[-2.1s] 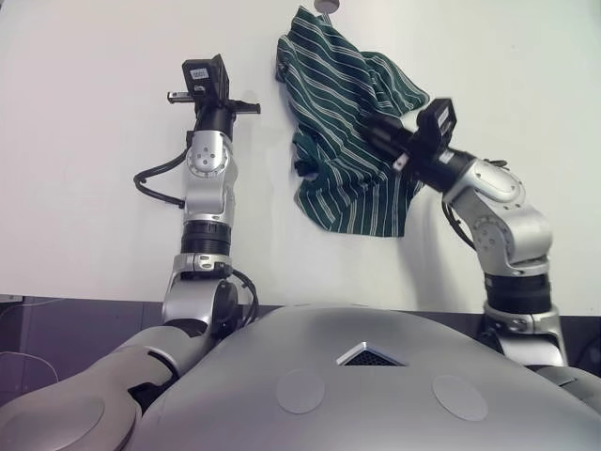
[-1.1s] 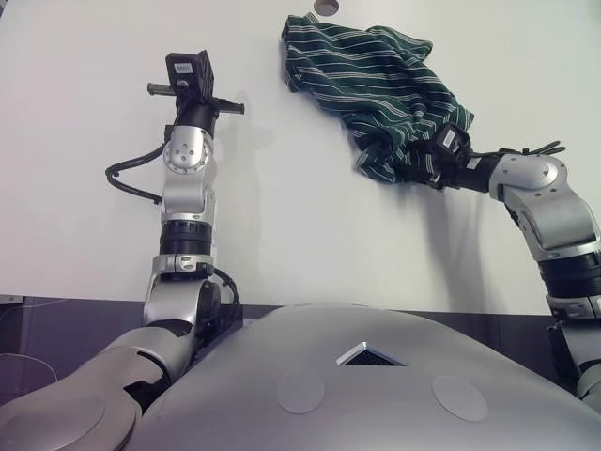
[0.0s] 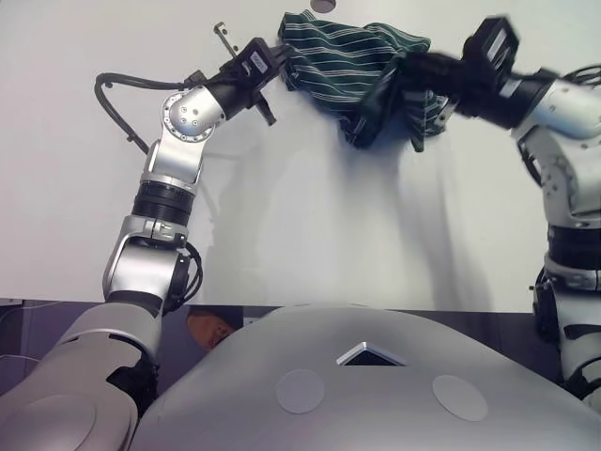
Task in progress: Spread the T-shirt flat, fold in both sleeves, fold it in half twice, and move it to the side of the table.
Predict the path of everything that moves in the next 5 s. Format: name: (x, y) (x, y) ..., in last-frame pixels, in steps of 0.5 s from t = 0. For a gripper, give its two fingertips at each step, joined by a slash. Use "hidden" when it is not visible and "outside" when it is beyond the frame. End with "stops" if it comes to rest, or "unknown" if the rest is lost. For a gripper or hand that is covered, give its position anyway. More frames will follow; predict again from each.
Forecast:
green striped T-shirt: (368, 73) (379, 33) (379, 28) (361, 38) (342, 47) (333, 51) (332, 51) (331, 51) (332, 54) (326, 62) (325, 64)
left gripper: (290, 45)/(293, 50) (337, 54)/(341, 61) (332, 6)/(352, 33) (313, 7)/(329, 33) (293, 9)/(307, 34) (303, 23)/(313, 48) (332, 45)/(340, 72) (362, 68)/(366, 96) (330, 83)/(335, 97) (244, 81)/(251, 96) (252, 88)/(257, 100)

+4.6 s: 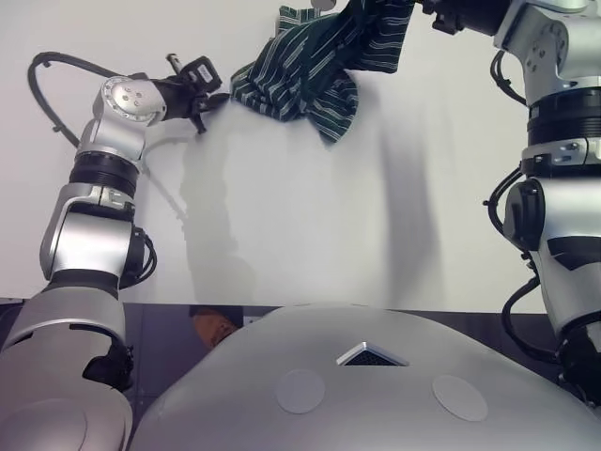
green striped T-shirt: (325, 64) (325, 64) (325, 64) (330, 46) (336, 24) (334, 29) (320, 72) (319, 138) (322, 170) (322, 158) (322, 129)
left gripper: (224, 80)/(231, 96) (259, 90)/(263, 101) (293, 100)/(296, 107) outside outside outside (122, 16)/(120, 23) (188, 150)/(186, 164) (252, 179)/(251, 190) (263, 96)/(263, 101) (239, 41)/(240, 47)
right gripper: outside outside (372, 5)/(374, 0) outside outside outside (494, 143)/(492, 135) (448, 226)/(447, 214) (398, 190)/(398, 180) (377, 99)/(378, 93) outside

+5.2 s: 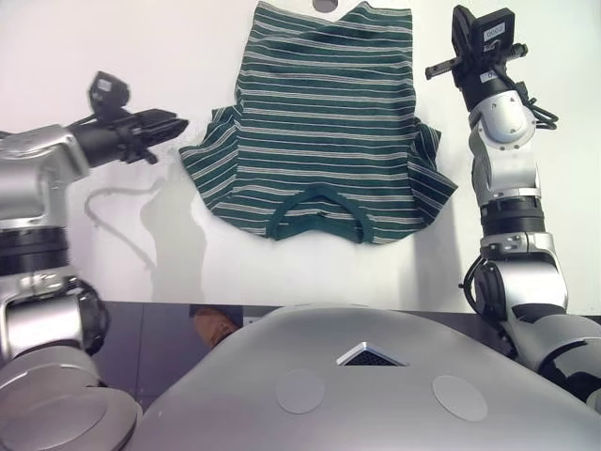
green striped T-shirt: (323, 131) (325, 131) (335, 128) (331, 129) (335, 130) (340, 130) (346, 130) (345, 131) (344, 132) (338, 125) (334, 118)
left gripper: (182, 117)/(188, 123) (193, 153)/(194, 159) (283, 164)/(284, 170) (275, 158)/(279, 164) (276, 158)/(280, 164) (275, 156)/(279, 163) (273, 153)/(278, 161) (250, 171)/(254, 199) (275, 179)/(276, 190) (258, 119)/(259, 127) (264, 109)/(267, 116)
right gripper: (455, 8)/(460, 6) (454, 4)/(460, 2) (447, 16)/(457, 15) (429, 201)/(434, 181) (453, 173)/(454, 167) (416, 179)/(422, 167) (379, 184)/(389, 166) (455, 218)/(455, 197) (439, 210)/(439, 203) (432, 134)/(434, 126) (411, 108)/(413, 101)

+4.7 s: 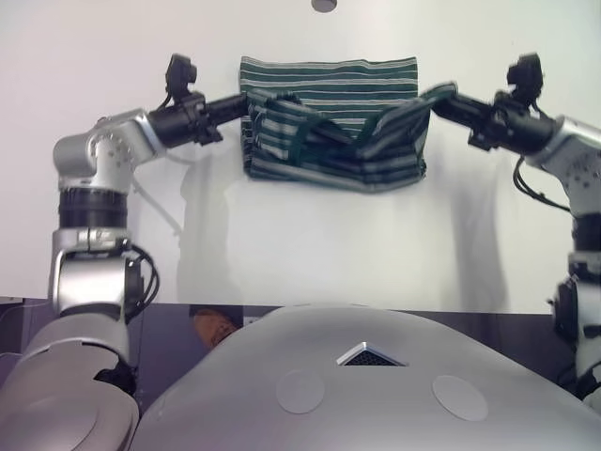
green striped T-shirt: (336, 122) (333, 114) (329, 107) (327, 106) (324, 108) (322, 110) (310, 126) (305, 137) (307, 137) (307, 127) (307, 111)
left gripper: (251, 95)/(253, 102) (273, 119)/(276, 125) (296, 143)/(300, 149) (305, 149)/(308, 154) (311, 150)/(313, 156) (295, 144)/(296, 149) (274, 131)/(274, 138) (266, 143)/(265, 152) (262, 172)/(262, 180) (260, 154)/(260, 161) (258, 104)/(261, 110)
right gripper: (429, 103)/(432, 96) (399, 111)/(401, 105) (369, 120)/(370, 114) (348, 96)/(350, 90) (331, 64)/(333, 58) (376, 87)/(380, 81) (362, 135)/(362, 127) (349, 167)/(349, 159) (347, 199)/(347, 192) (347, 173)/(348, 166) (348, 108)/(350, 102)

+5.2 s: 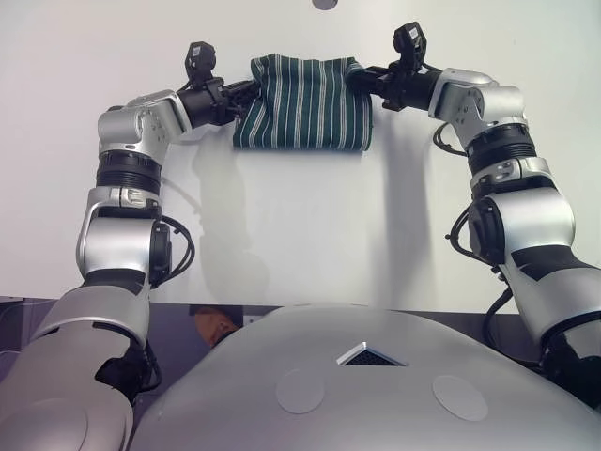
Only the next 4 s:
green striped T-shirt: (306, 104) (312, 101) (314, 99) (313, 99) (310, 99) (336, 101) (488, 106) (563, 153) (563, 153)
left gripper: (257, 84)/(261, 90) (271, 73)/(279, 79) (273, 69)/(281, 74) (265, 69)/(271, 74) (257, 70)/(261, 74) (228, 62)/(235, 66) (162, 17)/(175, 16) (180, 31)/(185, 29) (190, 43)/(194, 42)
right gripper: (348, 83)/(350, 76) (362, 64)/(364, 57) (367, 56)/(371, 48) (367, 54)/(372, 45) (356, 53)/(362, 43) (342, 58)/(349, 51) (485, 75)/(491, 69) (568, 33)/(578, 28) (512, 51)/(517, 50)

